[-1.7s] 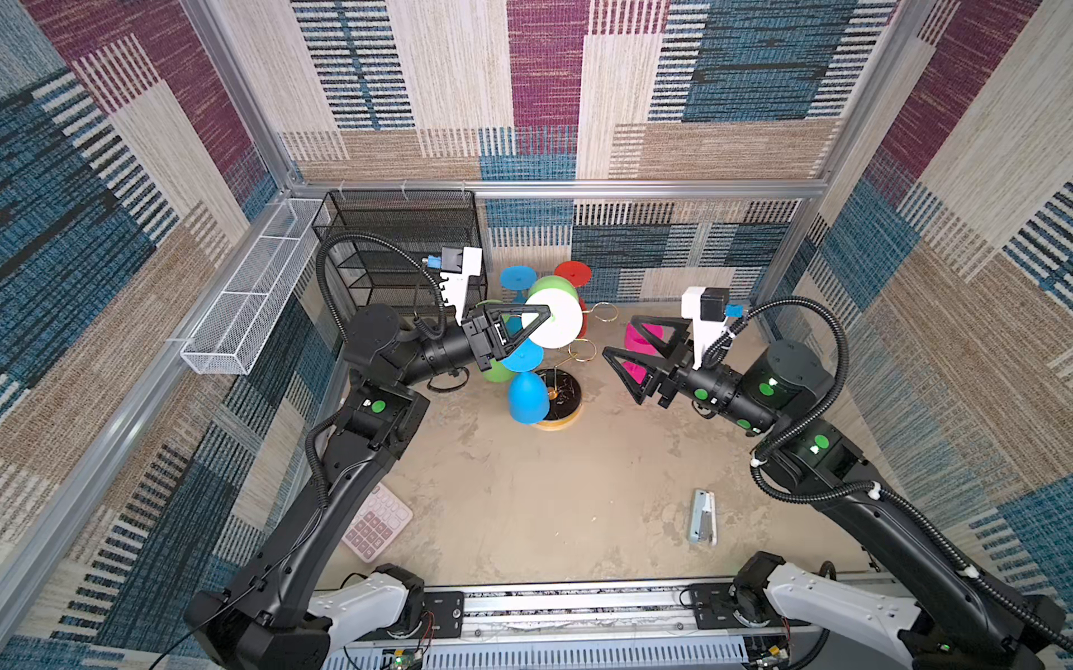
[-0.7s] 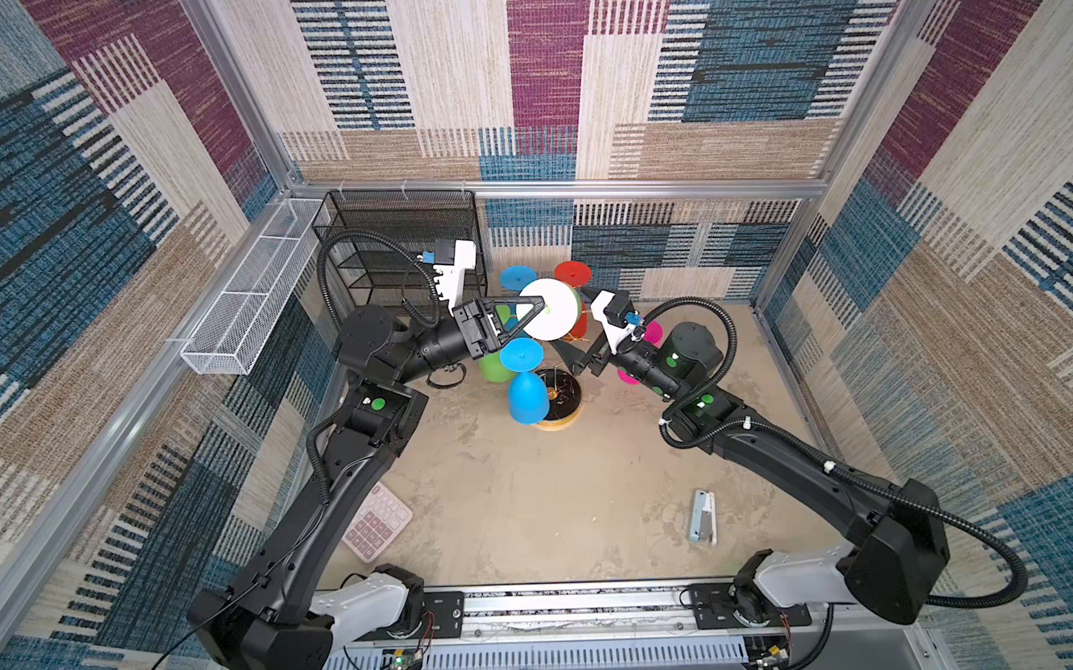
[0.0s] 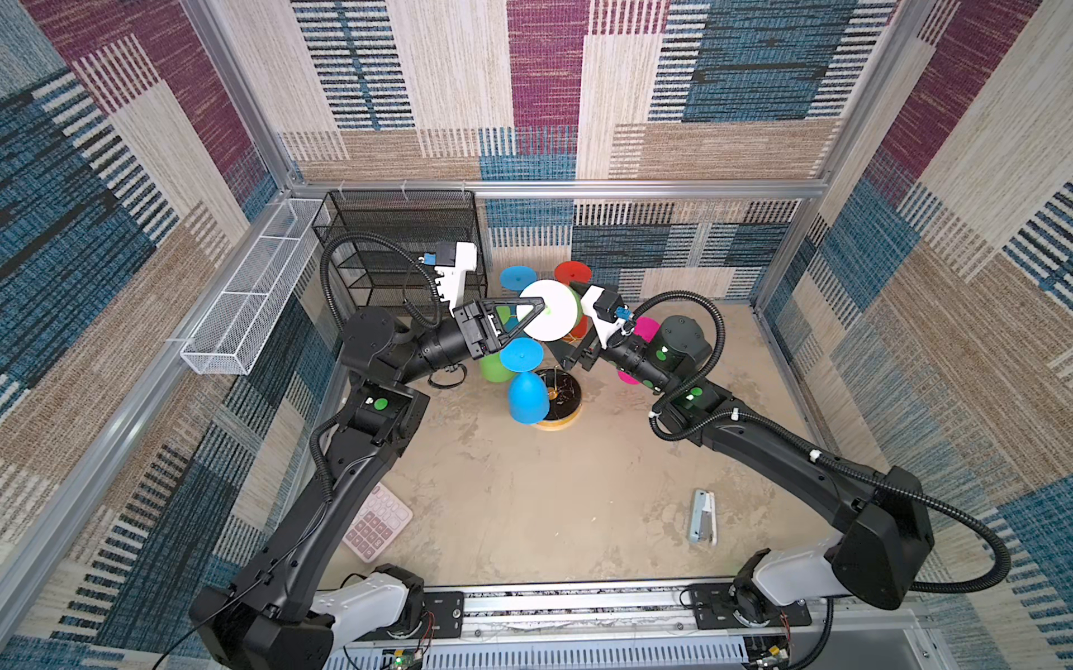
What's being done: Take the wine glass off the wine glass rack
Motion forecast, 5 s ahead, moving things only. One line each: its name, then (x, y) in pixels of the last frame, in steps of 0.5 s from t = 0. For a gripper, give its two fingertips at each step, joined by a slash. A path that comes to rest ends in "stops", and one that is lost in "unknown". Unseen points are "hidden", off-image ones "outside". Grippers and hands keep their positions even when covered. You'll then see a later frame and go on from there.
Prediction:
green plastic wine glass: (553, 310) (567, 296) (583, 289) (589, 303) (582, 323) (576, 333) (573, 333) (576, 327) (574, 319) (545, 317) (542, 317)
robot's left gripper: (544, 304)/(544, 304) (544, 308)/(545, 307) (511, 301)/(522, 305) (515, 299)/(535, 325) (526, 285)/(543, 311) (541, 286)/(553, 310) (548, 289)/(553, 299) (547, 289)/(548, 292) (522, 281)/(523, 282) (483, 319)/(485, 319) (487, 324)/(489, 325)
robot's right gripper: (538, 327)/(572, 283) (544, 322)/(572, 288) (567, 316)/(596, 289) (579, 345)/(606, 321) (574, 364)/(599, 341) (568, 369)/(591, 346) (564, 372)/(586, 348) (565, 370)/(587, 347) (587, 352)/(619, 314) (625, 316)/(646, 301) (587, 316)/(605, 308)

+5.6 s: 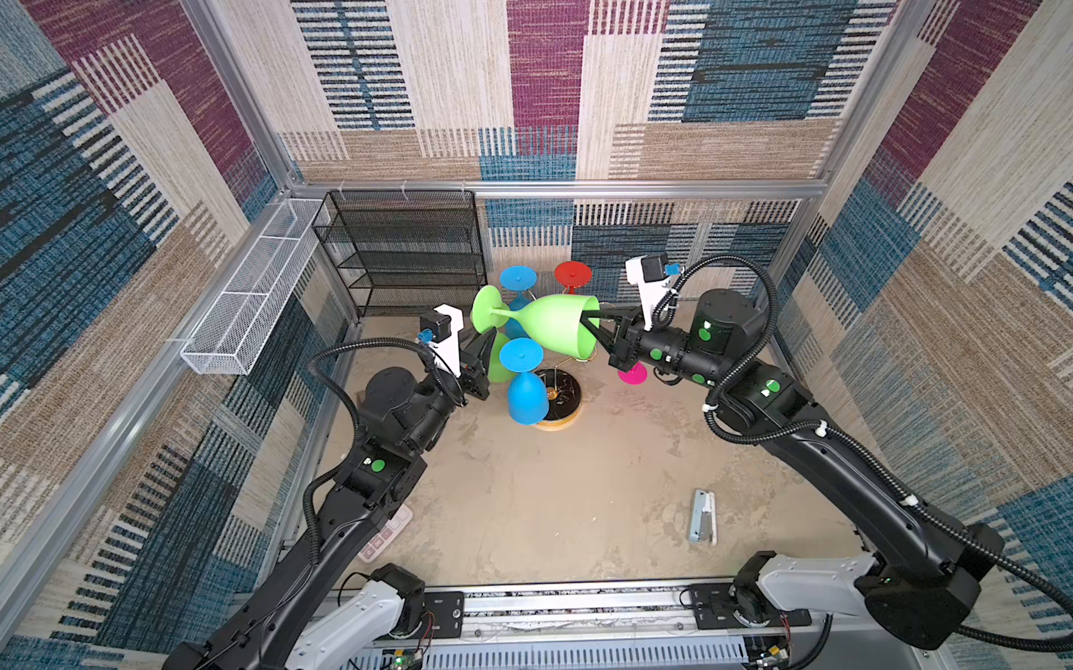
green plastic wine glass: (545, 320) (630, 297) (715, 305) (705, 333) (689, 349) (680, 350) stops
robot's left gripper: (485, 326)/(496, 330) (443, 331)/(487, 343) (407, 347)/(459, 352) (389, 364)/(442, 366) (384, 368)/(437, 370) (383, 369)/(436, 370) (383, 368)/(436, 370) (409, 362)/(450, 364) (476, 381)/(496, 382) (494, 375)/(506, 368) (501, 365)/(512, 357)
robot's right gripper: (581, 314)/(583, 313) (679, 275)/(682, 275) (741, 310)/(743, 310) (731, 334)/(733, 334) (709, 345)/(711, 345) (700, 348)/(709, 347) (694, 320)/(716, 320) (699, 301)/(734, 305) (684, 316)/(719, 318) stops

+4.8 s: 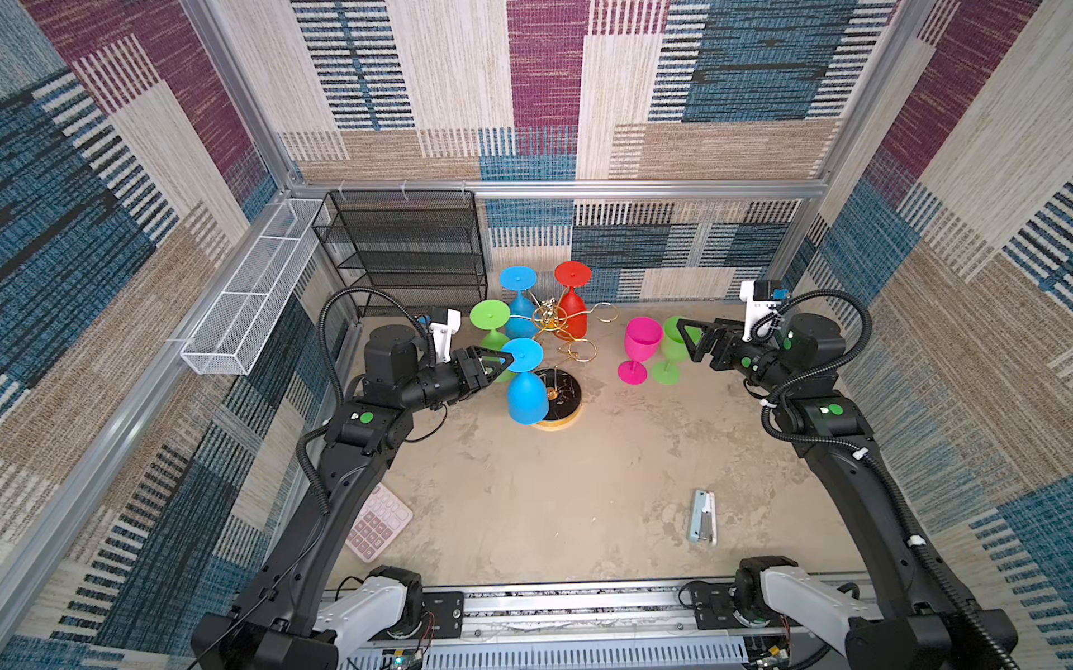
blue plastic wine glass: (526, 385) (526, 385) (526, 385) (520, 380) (517, 371) (526, 366) (525, 364) (523, 362) (520, 365) (510, 357) (510, 352)
robot's left gripper: (500, 366)/(512, 357) (501, 364)/(512, 356) (506, 363)/(515, 356) (512, 361)/(515, 358) (512, 361)/(513, 361) (512, 354)/(513, 354) (513, 352)/(513, 351) (513, 345)/(514, 345) (515, 346)/(515, 346) (509, 342)/(509, 341) (511, 337)/(512, 337)

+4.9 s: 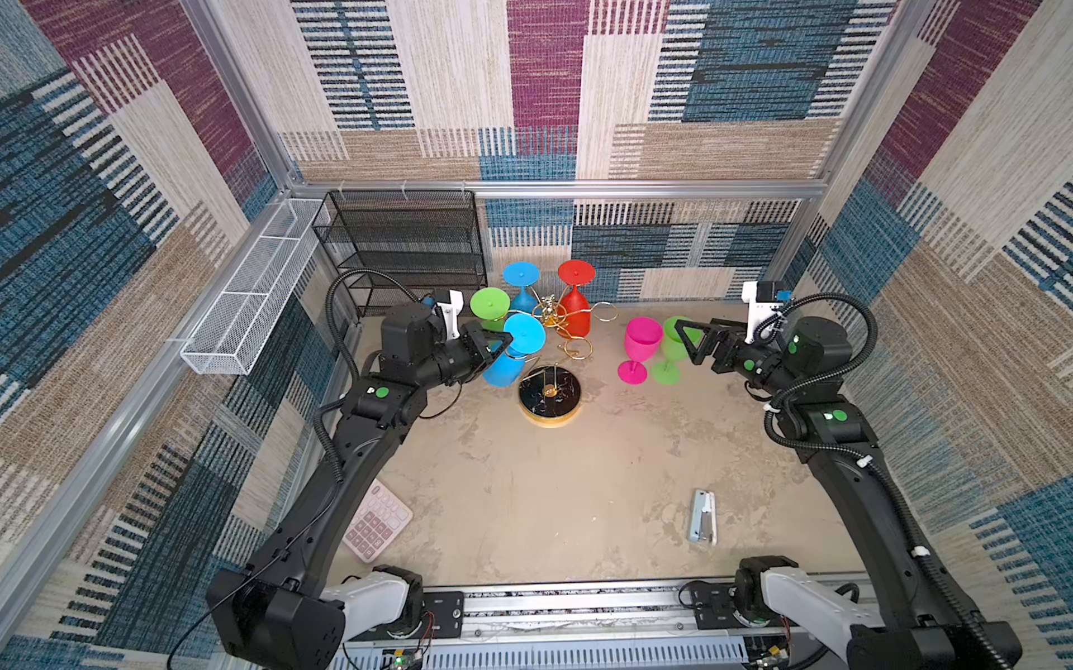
blue plastic wine glass: (510, 352) (509, 351) (508, 350) (503, 350) (498, 347) (501, 347) (498, 348) (494, 346) (486, 347) (461, 358) (461, 379)
robot's left gripper: (510, 337)/(511, 337) (515, 335)/(515, 335) (512, 334)/(513, 334) (505, 335)/(506, 334) (500, 331)/(501, 330) (506, 331)/(507, 330) (503, 332)/(504, 332) (498, 331)/(498, 331) (491, 330)/(491, 329) (466, 339)/(467, 339) (448, 365)/(449, 364)

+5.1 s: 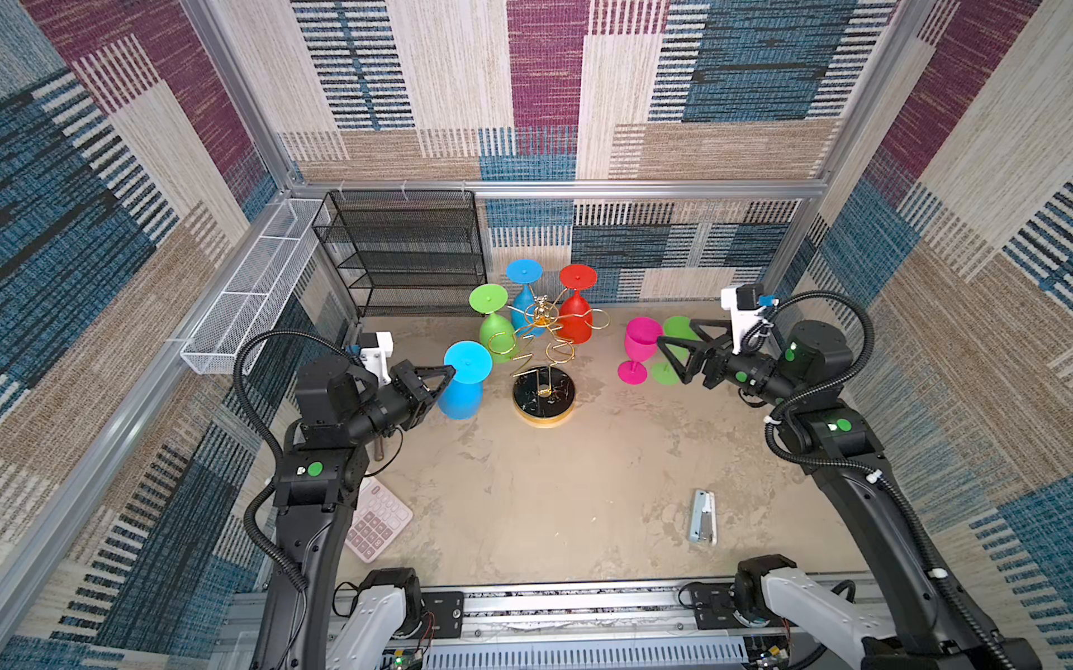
blue plastic wine glass: (463, 384) (481, 397) (495, 395) (500, 392) (503, 390) (504, 386) (507, 384) (518, 379) (537, 398) (525, 445) (516, 448)
robot's left gripper: (453, 370)/(453, 369) (465, 385)/(465, 384) (472, 385)/(472, 385) (474, 385)/(474, 384) (475, 382)/(475, 381) (475, 376)/(475, 376) (474, 371)/(474, 370) (470, 366)/(470, 361) (442, 346)/(452, 350) (432, 365)/(445, 371) (435, 398)/(450, 398)
robot's right gripper: (658, 339)/(689, 323) (593, 395)/(614, 355) (540, 413)/(559, 367) (505, 412)/(524, 366) (493, 414)/(510, 368) (492, 407)/(508, 367) (497, 403)/(511, 368) (506, 387)/(524, 356) (528, 384)/(546, 363) (539, 424)/(561, 403) (553, 438)/(581, 421)

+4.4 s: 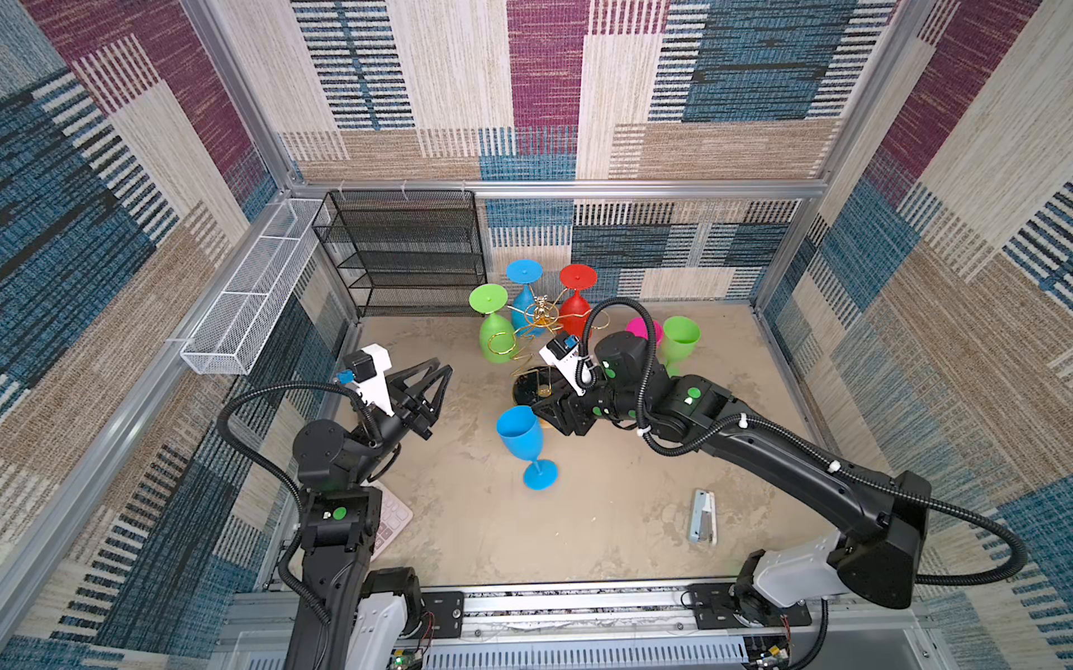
blue plastic wine glass: (526, 444) (518, 447) (510, 451) (508, 449) (501, 451) (510, 456) (567, 452) (657, 432) (717, 395) (732, 366) (722, 349)
robot's left gripper: (437, 361)/(450, 367) (429, 388)/(444, 389) (440, 416)/(454, 413) (418, 410)/(437, 405) (407, 409)/(429, 404) (405, 410)/(427, 405) (401, 411)/(424, 405) (392, 402)/(417, 394) (386, 389)/(412, 381) stops
robot's right gripper: (533, 410)/(552, 390) (554, 440)/(581, 422) (531, 431)/(558, 419) (512, 437)/(540, 426) (515, 436)/(525, 432) (530, 439)/(532, 438) (581, 443)/(583, 443) (689, 414)/(691, 414) (748, 385)/(751, 385) (762, 346)/(764, 347) (750, 336)/(752, 337)

